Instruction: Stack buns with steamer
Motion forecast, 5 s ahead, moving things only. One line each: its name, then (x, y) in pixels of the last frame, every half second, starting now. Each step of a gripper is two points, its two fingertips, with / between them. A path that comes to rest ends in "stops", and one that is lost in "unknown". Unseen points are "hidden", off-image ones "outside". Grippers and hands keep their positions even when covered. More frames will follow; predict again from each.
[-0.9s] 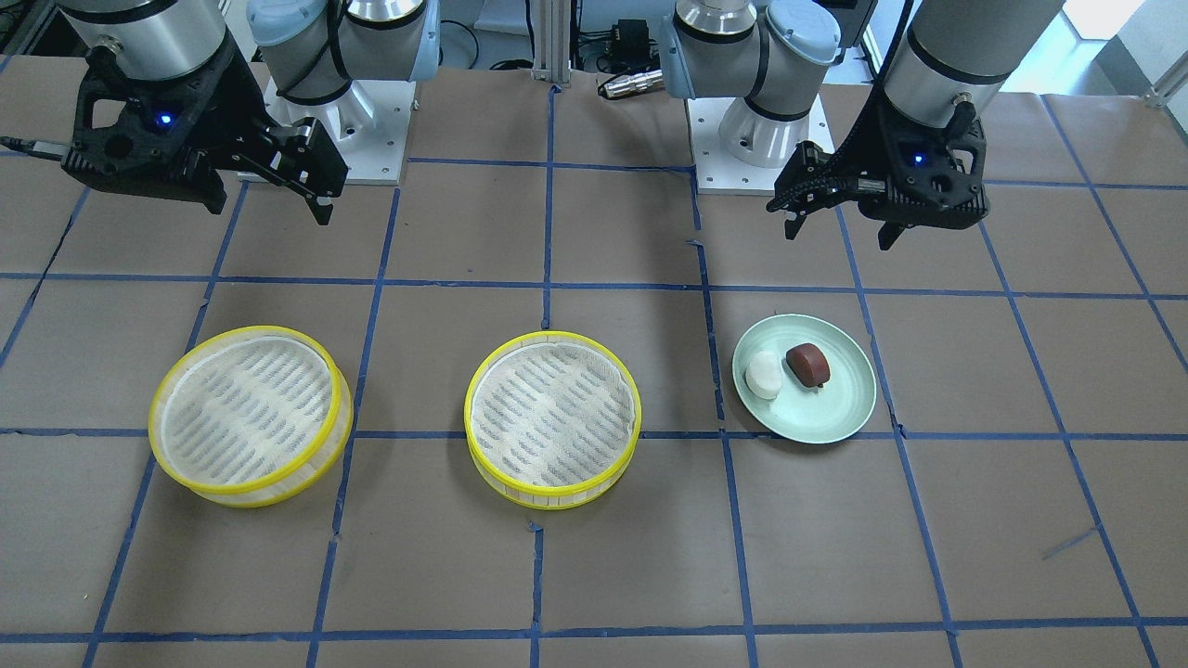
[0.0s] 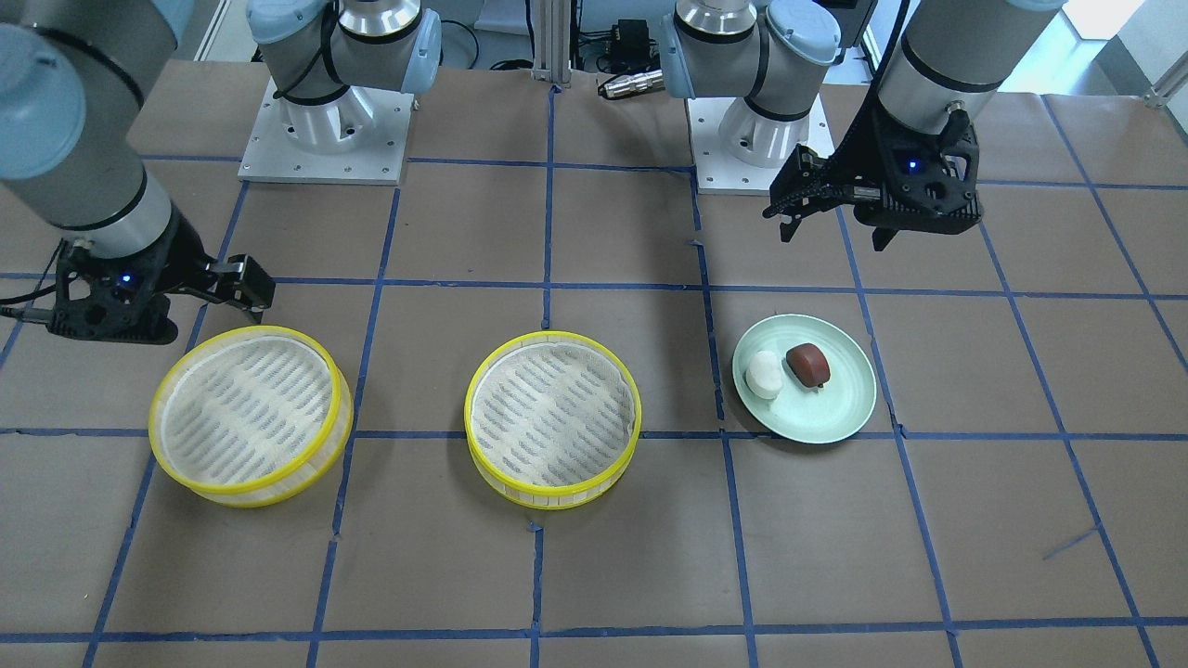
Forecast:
yellow-rimmed steamer tray: (251, 416) (251, 416) (248, 416) (244, 416) (235, 411) (273, 409) (336, 412) (367, 412) (398, 412) (449, 408) (498, 408)
white bun: (763, 377) (763, 377) hidden hidden hidden hidden hidden hidden (546, 453) (575, 455) hidden
robot's left gripper: (870, 245)/(786, 238) (851, 278)/(772, 271) (827, 323)/(754, 316) (802, 376)/(738, 371) (793, 386)/(738, 382) (777, 381)/(765, 380) (750, 358)/(745, 358) (586, 378)/(580, 378) (619, 399)/(568, 403) (795, 387)/(724, 382) (857, 354)/(795, 345)
robot's right gripper: (255, 315)/(169, 310) (180, 387)/(104, 387) (184, 420)/(123, 421) (173, 416)/(142, 417) (153, 412)/(146, 412) (160, 391)/(153, 391) (262, 399)/(255, 399) (290, 402)/(284, 401) (302, 400)/(295, 399) (362, 391)/(355, 391) (449, 393)/(443, 392)

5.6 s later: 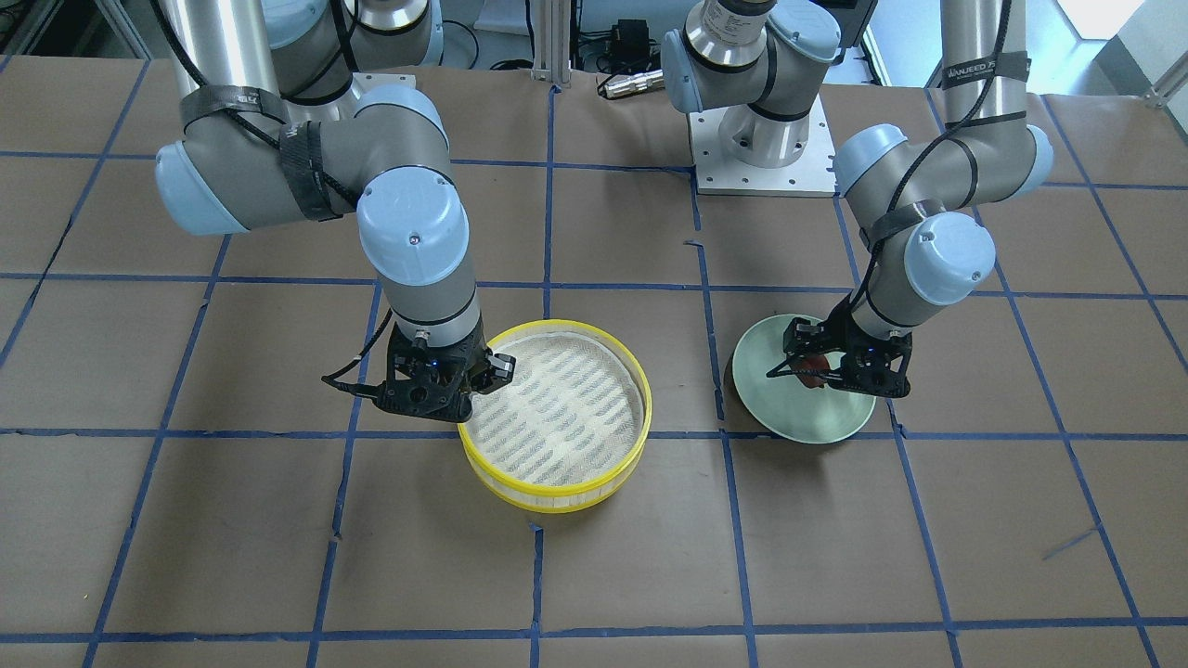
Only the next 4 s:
brown bun: (811, 367) (772, 358) (733, 349) (690, 342) (621, 345) (587, 353) (601, 367) (613, 379) (613, 379)
robot's left gripper: (840, 365)/(796, 359) (835, 372)/(828, 372) (811, 359)/(805, 358) (703, 332)/(696, 332) (634, 326)/(628, 326) (588, 349)/(545, 349) (619, 352)/(542, 349) (795, 319)/(709, 307) (881, 219)/(791, 210)
robot's right gripper: (466, 394)/(460, 393) (463, 387)/(457, 386) (464, 385)/(451, 383) (470, 378)/(410, 369) (392, 307)/(307, 292) (365, 239)/(273, 235) (362, 230)/(269, 228) stops

